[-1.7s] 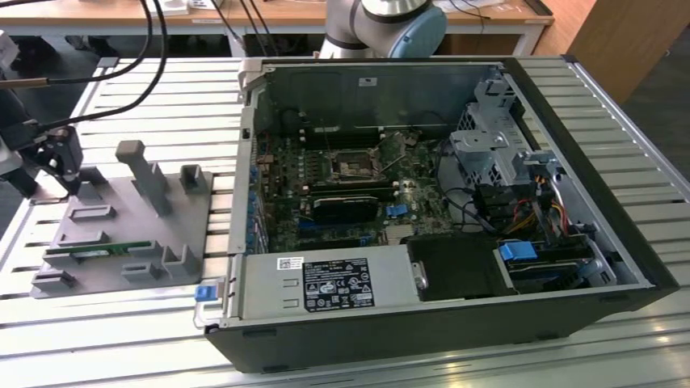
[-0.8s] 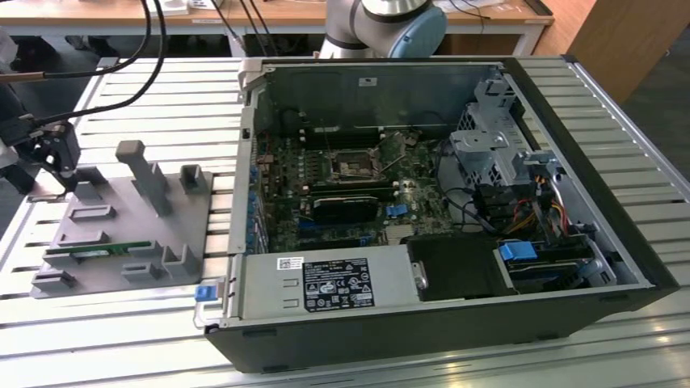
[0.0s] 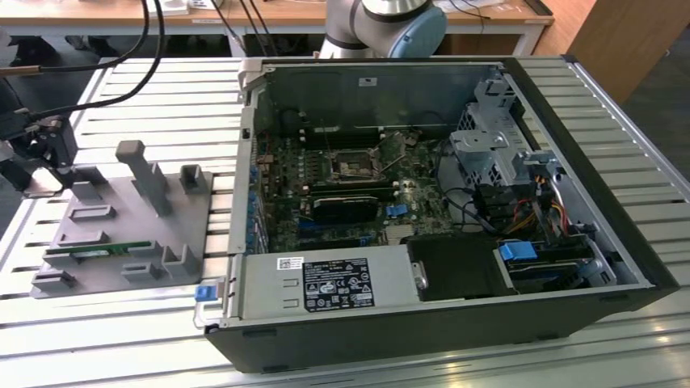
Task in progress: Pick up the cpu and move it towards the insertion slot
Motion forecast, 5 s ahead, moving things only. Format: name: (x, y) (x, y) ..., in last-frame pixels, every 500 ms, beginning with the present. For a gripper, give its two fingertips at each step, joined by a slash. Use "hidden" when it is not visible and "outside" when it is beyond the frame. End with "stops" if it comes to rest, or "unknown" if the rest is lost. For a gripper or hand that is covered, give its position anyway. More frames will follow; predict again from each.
silver square CPU: (44, 181) (42, 179) (40, 177) (37, 174) (34, 171) (31, 167) (29, 164) (26, 161) (23, 158) (20, 155) (17, 153)
gripper: (66, 182)/(28, 184) (65, 180)/(26, 182) (63, 178)/(24, 180) (60, 175)/(21, 177) (58, 172)/(18, 174) (55, 169)/(16, 171) (53, 166)/(13, 168) (51, 163)/(10, 165) (48, 160)/(7, 162) (45, 157)/(4, 159) (43, 154)/(1, 156)

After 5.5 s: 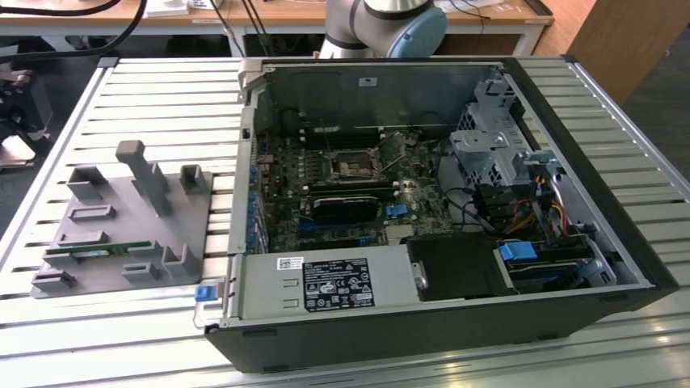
silver square CPU: (15, 150) (12, 146) (10, 143) (7, 140) (4, 136) (2, 132) (1, 128) (0, 125) hidden hidden hidden
gripper: (41, 151)/outside (38, 147)/outside (35, 144)/outside (33, 141)/outside (30, 138)/outside (27, 134)/outside (23, 129)/outside (20, 125)/outside (16, 120)/outside (13, 115)/outside (9, 111)/outside

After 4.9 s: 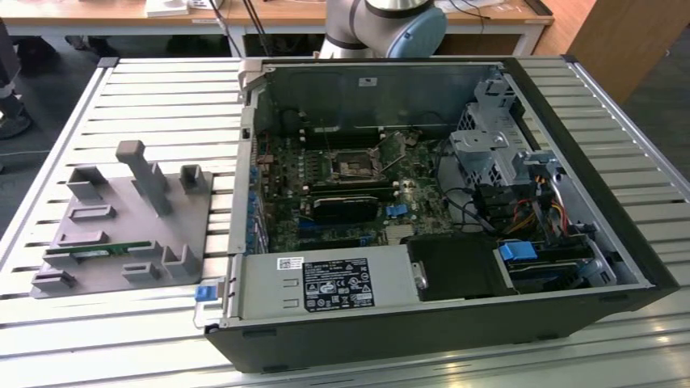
silver square CPU: hidden hidden hidden hidden hidden hidden hidden hidden (9, 92) (19, 92) (30, 92)
gripper: (10, 112)/outside (6, 107)/outside (2, 102)/outside outside outside (5, 93)/outside (16, 93)/outside (26, 92)/outside (37, 92)/outside (47, 92)/outside (58, 91)/(10, 93)

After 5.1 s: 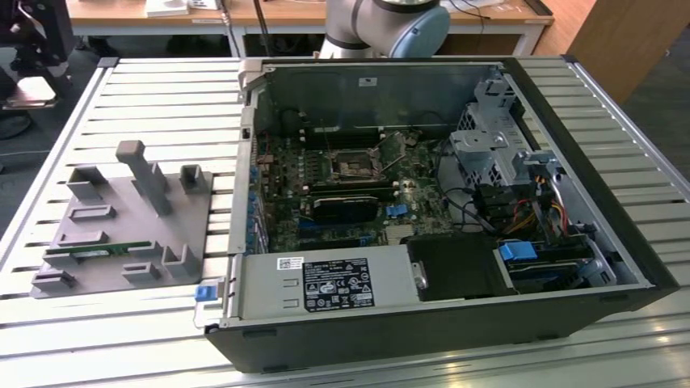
silver square CPU: (32, 92) (46, 92) (58, 91) (68, 91) (74, 91) (81, 90) (87, 90) (94, 90) (101, 90) (110, 89) (120, 89)
gripper: (60, 91)/(12, 93) (72, 91)/(25, 93) (86, 91)/(39, 92) (95, 91)/(48, 92) (101, 90)/(54, 92) (106, 90)/(60, 92) (109, 90)/(63, 92) (114, 90)/(68, 92) (124, 90)/(78, 91) (135, 90)/(89, 91) (146, 90)/(100, 91)

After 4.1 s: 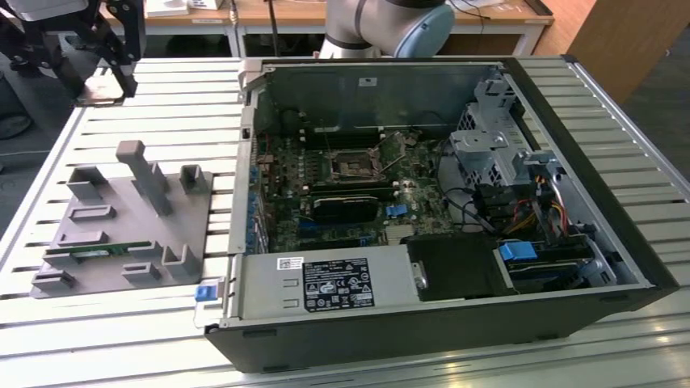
silver square CPU: (102, 89) (112, 89) (122, 89) (132, 88) (143, 88) (154, 88) (164, 87) (175, 87) (186, 87) (198, 86) (209, 86)
gripper: (126, 90)/(80, 91) (137, 90)/(91, 91) (148, 89)/(102, 91) (157, 89)/(112, 91) (167, 89)/(122, 90) (178, 89)/(133, 90) (188, 89)/(144, 90) (199, 88)/(155, 90) (210, 88)/(166, 89) (222, 88)/(178, 89) (233, 88)/(190, 89)

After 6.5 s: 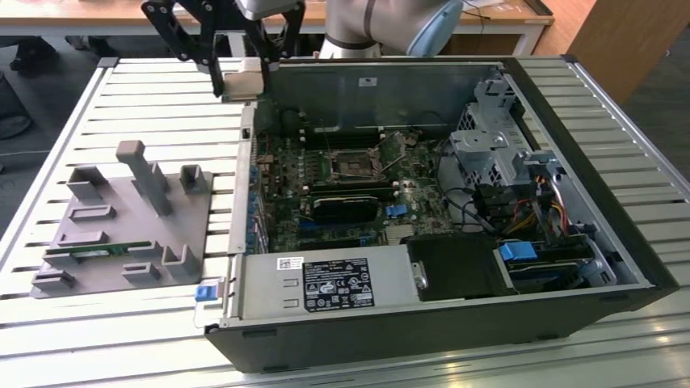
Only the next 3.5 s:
silver square CPU: (243, 85) (253, 85) (264, 85) (272, 83) (279, 79) (285, 77) (291, 75) (298, 72)
gripper: (265, 87)/(223, 88) (276, 87)/(234, 88) (286, 86)/(244, 88) (293, 85)/(252, 86) (299, 82)/(259, 83) (305, 79)/(265, 80) (311, 77)/(272, 78) (317, 74)/(278, 75)

